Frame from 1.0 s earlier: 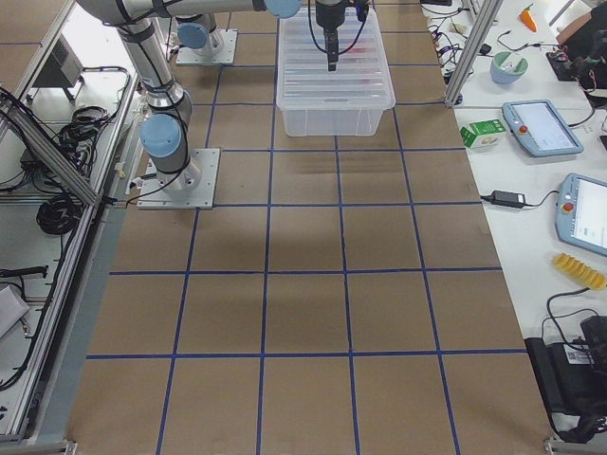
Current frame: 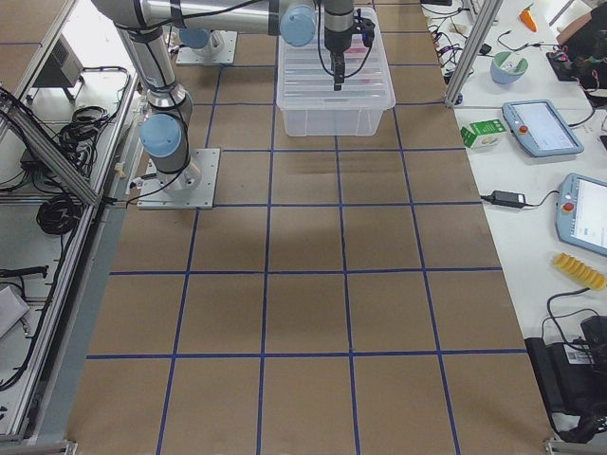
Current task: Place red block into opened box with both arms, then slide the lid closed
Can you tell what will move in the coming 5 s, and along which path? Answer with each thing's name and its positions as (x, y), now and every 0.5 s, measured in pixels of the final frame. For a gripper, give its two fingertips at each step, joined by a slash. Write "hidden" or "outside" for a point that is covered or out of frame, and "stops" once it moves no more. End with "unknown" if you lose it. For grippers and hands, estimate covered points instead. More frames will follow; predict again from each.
clear ribbed plastic lid: (334, 56) (334, 56) (334, 56) (334, 56) (335, 68) (336, 81) (337, 91) stops
black robot gripper: (338, 91)/(338, 84) (340, 108)/(340, 101) (341, 115)/(341, 108) (342, 123)/(342, 115) (344, 139)/(344, 130) (346, 155)/(346, 145) (347, 166)/(347, 157) (349, 162)/(349, 153) (350, 151)/(350, 142) (345, 123)/(345, 115) (337, 96)/(337, 89)

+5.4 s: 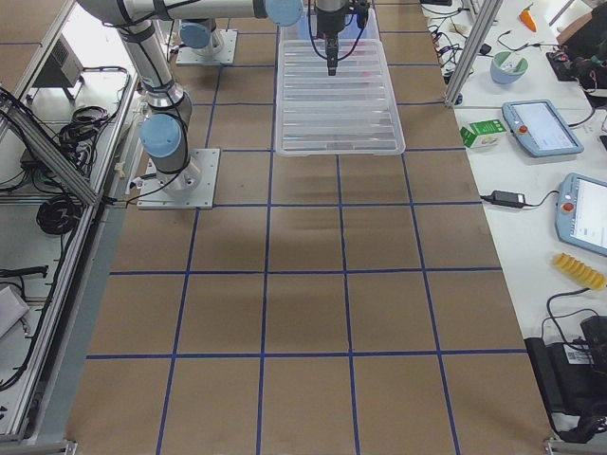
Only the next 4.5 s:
clear ribbed plastic lid: (337, 95) (337, 95) (337, 95) (337, 95) (337, 94) (336, 88) (336, 82) (336, 75) (334, 63) (334, 56)
black robot gripper: (332, 76)/(332, 69) (335, 84)/(335, 77) (337, 92)/(337, 85) (341, 111)/(341, 104) (346, 158)/(346, 149) (343, 159)/(343, 150) (341, 160)/(341, 151) (338, 158)/(338, 150) (336, 141)/(337, 134) (335, 132)/(336, 125)

